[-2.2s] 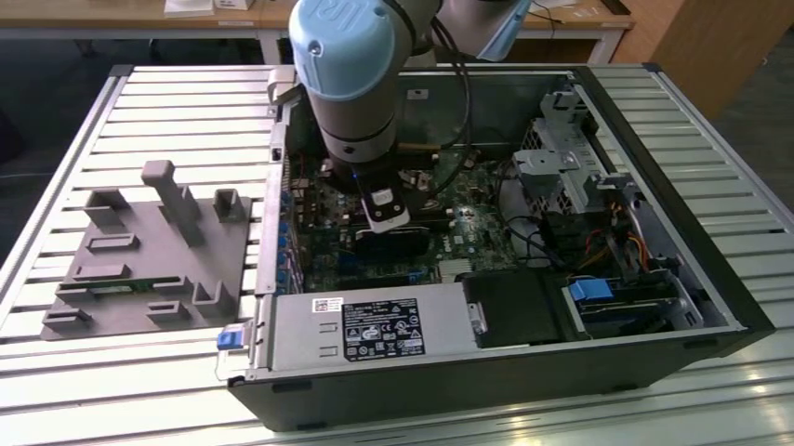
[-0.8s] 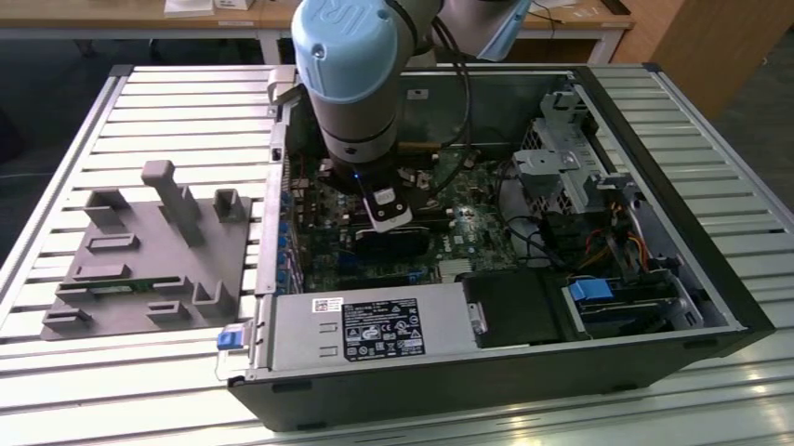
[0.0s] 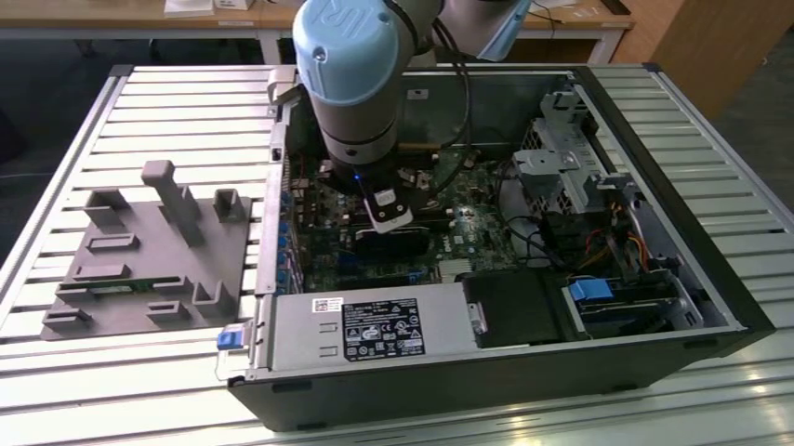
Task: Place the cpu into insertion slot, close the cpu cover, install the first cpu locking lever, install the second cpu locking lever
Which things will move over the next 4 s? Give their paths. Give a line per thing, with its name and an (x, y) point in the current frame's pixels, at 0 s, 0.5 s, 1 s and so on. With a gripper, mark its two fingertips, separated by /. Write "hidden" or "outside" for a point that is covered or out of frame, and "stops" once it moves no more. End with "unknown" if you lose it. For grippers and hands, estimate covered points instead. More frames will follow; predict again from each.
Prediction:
gripper: (373, 209)/(373, 209) (373, 206)/(373, 206) (373, 198)/(373, 198) (374, 198)/(374, 198) (381, 199)/(381, 199) (393, 199)/(393, 199) (404, 200)/(404, 200) (406, 196)/(406, 196) (407, 192)/(406, 192)

